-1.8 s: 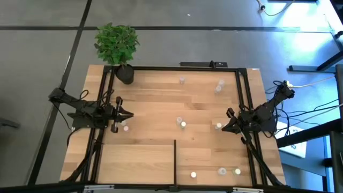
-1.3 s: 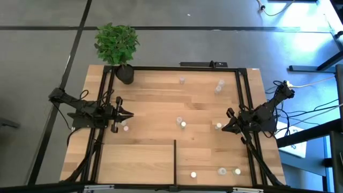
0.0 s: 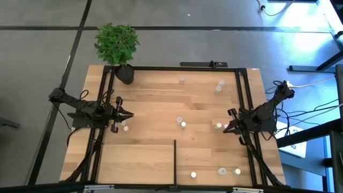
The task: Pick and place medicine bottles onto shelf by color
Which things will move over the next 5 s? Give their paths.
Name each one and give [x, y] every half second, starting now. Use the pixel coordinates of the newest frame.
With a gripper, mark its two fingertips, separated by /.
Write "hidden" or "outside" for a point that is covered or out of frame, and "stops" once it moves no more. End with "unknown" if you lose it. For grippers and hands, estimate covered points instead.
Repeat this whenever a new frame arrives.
robot's left gripper: [134, 115]/[134, 116] [134, 115]/[134, 116] [129, 108]/[129, 109] [136, 106]/[136, 107] [144, 105]/[144, 106] [145, 111]/[145, 113] [143, 112]/[144, 113] [133, 118]/[133, 119] [131, 123]/[131, 124] stops
robot's right gripper: [223, 132]/[223, 132] [223, 132]/[223, 131] [223, 131]/[223, 131] [221, 125]/[221, 125] [220, 117]/[220, 117] [216, 123]/[216, 123] [213, 121]/[213, 121] stops

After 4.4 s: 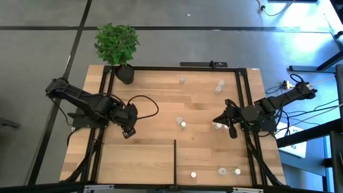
robot's left gripper: [130, 123]/[131, 124] [129, 124]/[131, 126] [127, 123]/[132, 131] [126, 122]/[131, 134] [125, 127]/[130, 139] [125, 124]/[129, 136] stops

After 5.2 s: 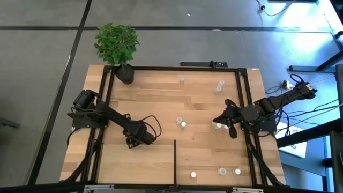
robot's left gripper: [124, 125]/[128, 136] [125, 128]/[127, 134] [126, 129]/[127, 133] [125, 130]/[126, 133] [128, 132]/[129, 135] [130, 136]/[132, 139] [125, 149]/[127, 152] [112, 163]/[113, 166] [106, 172]/[106, 176] [104, 175]/[104, 179] [107, 173]/[106, 177]

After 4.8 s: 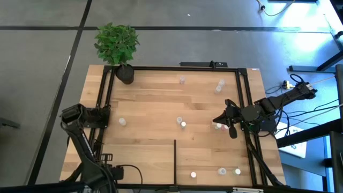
robot's left gripper: [106, 173]/[105, 177] [107, 174]/[106, 178] [106, 174]/[105, 179] [106, 174]/[105, 178] [106, 173]/[105, 179] [107, 171]/[106, 181] [106, 171]/[105, 181] [104, 170]/[103, 181] [105, 170]/[104, 181] [121, 153]/[122, 163] [131, 134]/[134, 143]

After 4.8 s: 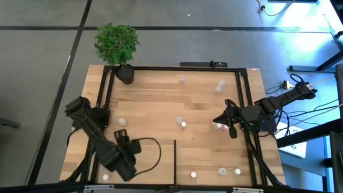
robot's left gripper: [129, 141]/[131, 151] [135, 125]/[138, 134] [131, 115]/[135, 124] [126, 117]/[132, 123] [127, 115]/[134, 118] [126, 116]/[133, 120] [122, 117]/[129, 122] [120, 116]/[127, 120] [118, 118]/[125, 122] [120, 119]/[127, 124] [121, 120]/[127, 123]

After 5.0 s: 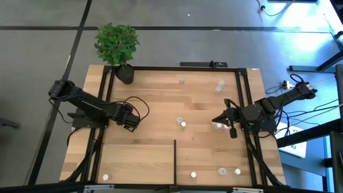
translucent medicine bottle: hidden hidden hidden hidden [134, 144] [131, 152] [133, 157] hidden hidden hidden hidden
robot's left gripper: [121, 120]/[127, 123] [122, 121]/[126, 123] [128, 125]/[131, 127] [135, 132]/[137, 136] [133, 140]/[134, 145] [132, 149]/[132, 154] [133, 154]/[133, 159] [128, 162]/[129, 168] [122, 170]/[123, 175] stops

